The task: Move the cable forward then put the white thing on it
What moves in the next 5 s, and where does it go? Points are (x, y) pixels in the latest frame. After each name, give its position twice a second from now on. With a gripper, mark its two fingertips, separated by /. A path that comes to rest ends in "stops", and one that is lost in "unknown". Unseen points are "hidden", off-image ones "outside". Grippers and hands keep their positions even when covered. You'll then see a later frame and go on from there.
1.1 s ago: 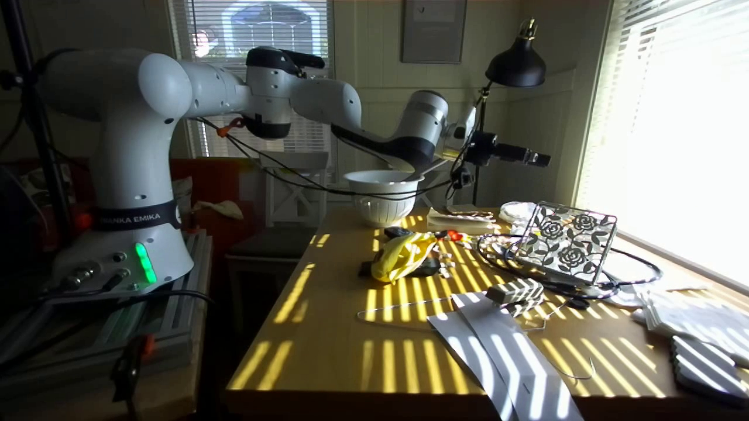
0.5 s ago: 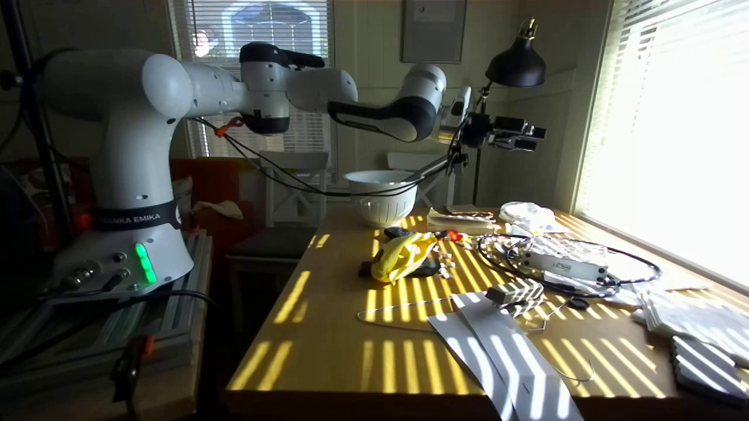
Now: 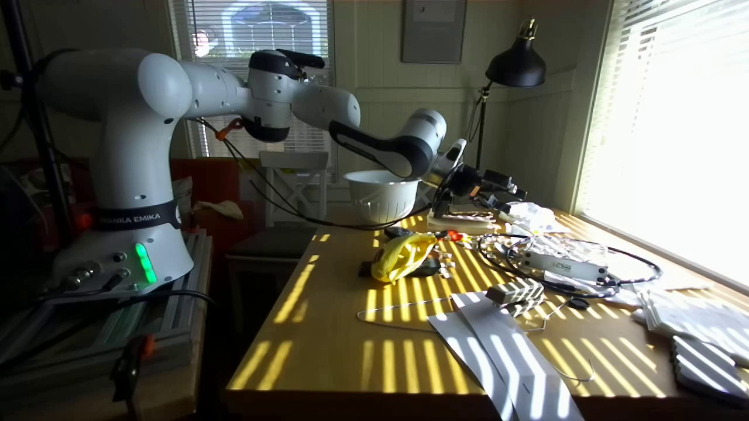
white floral metal napkin holder: (564, 260) (564, 260) (566, 260) (568, 260) (576, 261) (581, 263) (593, 252) (600, 245) (591, 243) (579, 247) (571, 252)
coiled black cable: (569, 264) (569, 264) (573, 265) (576, 265) stops
gripper: (523, 196)/(510, 209) (536, 228)/(515, 245) (553, 230)/(530, 252) (551, 219)/(530, 243) (559, 224)/(539, 249) (561, 233)/(553, 244) (569, 226)/(568, 227) (575, 219)/(575, 219) (559, 223)/(558, 223) (536, 240)/(536, 240) (529, 243)/(530, 243)

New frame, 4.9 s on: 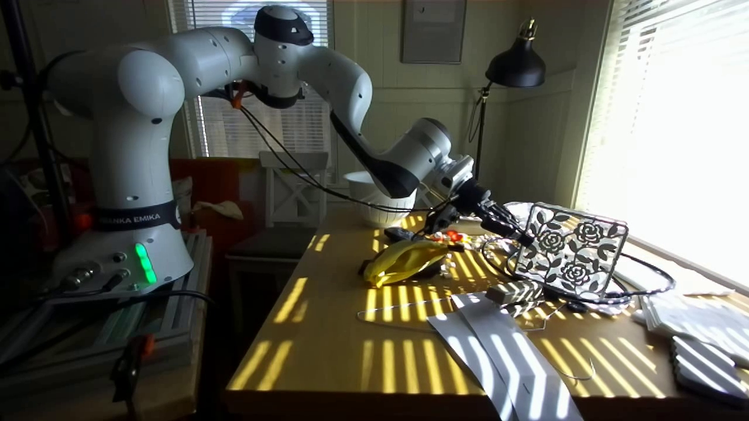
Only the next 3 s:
gripper: (529, 243)/(530, 242) (532, 252)/(533, 251) (533, 242)/(534, 242) (533, 243)/(534, 243) (530, 246)/(532, 244) (524, 213)/(525, 214) (517, 171)/(512, 178)

